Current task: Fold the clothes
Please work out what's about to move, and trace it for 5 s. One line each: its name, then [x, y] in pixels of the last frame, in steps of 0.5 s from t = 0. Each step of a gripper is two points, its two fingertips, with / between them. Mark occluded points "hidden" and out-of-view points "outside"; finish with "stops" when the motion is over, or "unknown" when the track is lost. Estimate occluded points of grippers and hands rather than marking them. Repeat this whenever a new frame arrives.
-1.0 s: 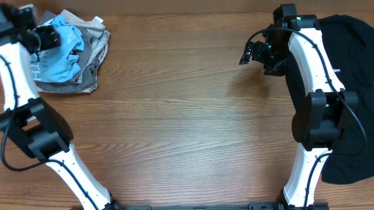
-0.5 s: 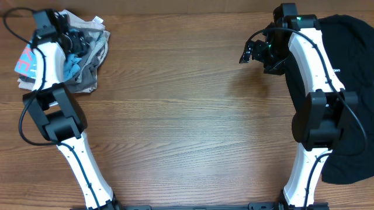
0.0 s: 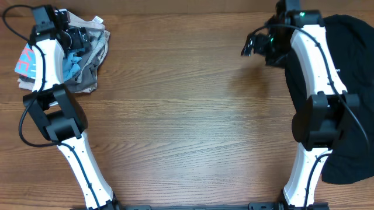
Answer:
robot's left gripper: [62, 42]/[87, 37] outside [17, 5]/outside [18, 7]/outside [18, 7]/outside [18, 7]/[56, 0] [18, 7]/[55, 0] [18, 7]/[55, 0] [18, 7]/[55, 0] outside/[47, 4] outside/[53, 55]
robot's right gripper: [243, 51]/[267, 60] [267, 12]/[299, 21] [268, 12]/[302, 17] [284, 9]/[323, 16] outside/[332, 3] [268, 102]/[298, 100] [263, 118]/[291, 117] stops

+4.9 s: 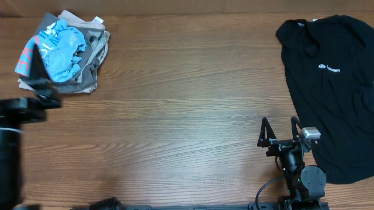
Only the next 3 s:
robot's left gripper: outside/[38, 46] [78, 103]/[117, 108] [94, 115]/[129, 120] [102, 122]/[133, 125] stops

